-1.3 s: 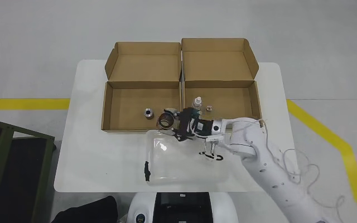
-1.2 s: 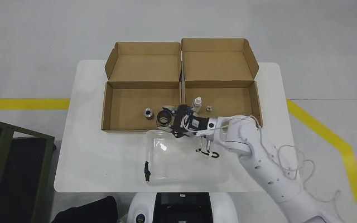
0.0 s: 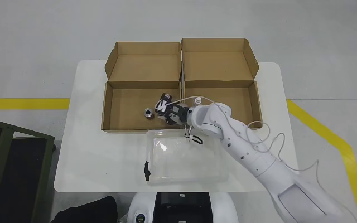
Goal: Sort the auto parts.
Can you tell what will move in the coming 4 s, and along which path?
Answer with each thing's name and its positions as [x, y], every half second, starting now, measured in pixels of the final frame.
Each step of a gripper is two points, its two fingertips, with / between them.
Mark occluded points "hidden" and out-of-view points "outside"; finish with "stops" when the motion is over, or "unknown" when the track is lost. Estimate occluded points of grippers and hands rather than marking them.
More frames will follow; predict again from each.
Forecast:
robot's right gripper: [158, 116]/[164, 104] [159, 119]/[166, 104] [154, 123]/[166, 97] [167, 119]/[185, 83] [207, 116]/[234, 85] [235, 125]/[266, 98] [244, 135]/[276, 108] stops

